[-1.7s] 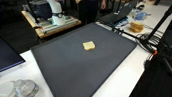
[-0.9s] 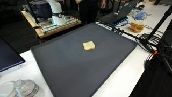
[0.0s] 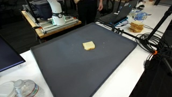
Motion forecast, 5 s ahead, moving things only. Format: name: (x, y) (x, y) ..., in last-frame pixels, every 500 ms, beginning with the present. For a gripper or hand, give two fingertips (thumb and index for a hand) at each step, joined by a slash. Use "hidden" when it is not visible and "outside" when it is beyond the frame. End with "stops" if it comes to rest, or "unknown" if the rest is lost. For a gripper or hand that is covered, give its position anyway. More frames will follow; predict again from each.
hand on the right: (98, 9)/(99, 11) (93, 2)/(91, 3) outside outside outside (96, 11)/(97, 13) (99, 9)/(100, 10) (99, 7)/(101, 8) (96, 6)/(97, 7) outside outside
gripper: outside outside outside outside outside outside outside outside outside (97, 2)/(98, 1) (98, 20)/(99, 19)

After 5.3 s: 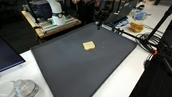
hand on the left: (88, 0)/(86, 3) (90, 0)/(88, 3) outside outside outside (86, 0)/(84, 3) (78, 1)/(77, 4) outside outside outside outside
hand on the right: (96, 4)/(97, 6) (98, 1)/(99, 2) (98, 2)/(99, 4) (98, 3)/(99, 4) (98, 4)/(99, 5) (98, 5)/(98, 6) (97, 5)/(98, 6) outside outside outside outside
gripper: (98, 26)/(100, 26) (99, 31)/(101, 31) (99, 31)/(101, 32) (100, 32)/(101, 32) (100, 35)/(102, 35) (99, 38)/(101, 38) (96, 42)/(98, 42) (94, 44)/(96, 43) (91, 47)/(93, 46) (82, 52)/(85, 51) (79, 47)/(81, 46)

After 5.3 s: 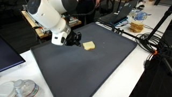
gripper: (77, 45)/(79, 44) (75, 40)/(77, 39) (77, 38)/(79, 37) (80, 36)/(82, 35) (82, 34)/(85, 33) (85, 32)/(87, 31) (88, 32)/(90, 31) (90, 34)/(92, 33) (90, 37)/(92, 37) (91, 40)/(92, 39) (90, 42)/(92, 41)

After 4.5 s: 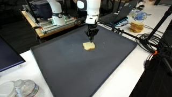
gripper: (91, 40)/(92, 39) (90, 42)/(92, 41) (90, 42)/(92, 41) (90, 42)/(92, 41) (90, 42)/(92, 41) (90, 42)/(92, 41) (90, 42)/(92, 41) (90, 42)/(92, 41) (89, 42)/(90, 41) (88, 38)/(90, 38) (89, 35)/(91, 35)

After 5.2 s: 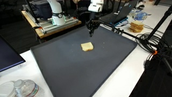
gripper: (90, 34)/(92, 34) (94, 31)/(96, 32) (96, 34)/(98, 34) (96, 37)/(98, 37) (96, 39)/(98, 40) (95, 43)/(97, 43) (93, 44)/(94, 44) (91, 45)/(93, 45) (88, 46)/(91, 45) (87, 46)/(89, 45) (84, 44)/(86, 42)

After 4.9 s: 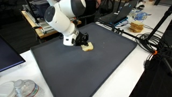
gripper: (85, 45)/(86, 44) (83, 40)/(84, 39) (82, 35)/(84, 33) (82, 31)/(84, 30) (84, 31)/(86, 30) (84, 31)/(86, 30) (87, 28)/(89, 28) (90, 29)/(91, 29) (88, 36)/(90, 35) (89, 40)/(91, 40) (90, 43)/(92, 43)

